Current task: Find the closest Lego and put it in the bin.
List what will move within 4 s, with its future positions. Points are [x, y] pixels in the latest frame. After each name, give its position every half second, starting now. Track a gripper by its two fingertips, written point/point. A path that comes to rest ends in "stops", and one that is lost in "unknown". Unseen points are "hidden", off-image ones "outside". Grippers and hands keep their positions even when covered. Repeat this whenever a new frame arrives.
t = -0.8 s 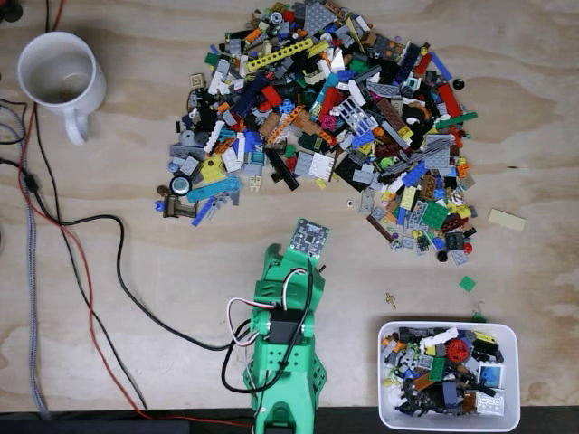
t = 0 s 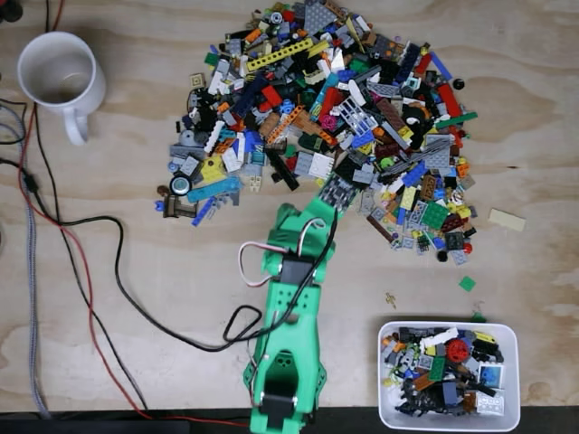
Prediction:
gripper: [314, 228]/[300, 216] [346, 227]/[346, 215] [353, 223]/[353, 213] [353, 218]/[353, 214] [369, 209]/[369, 205] [451, 308]/[453, 303] [448, 381]/[452, 370] [403, 269]/[391, 253] [305, 254]/[286, 245]

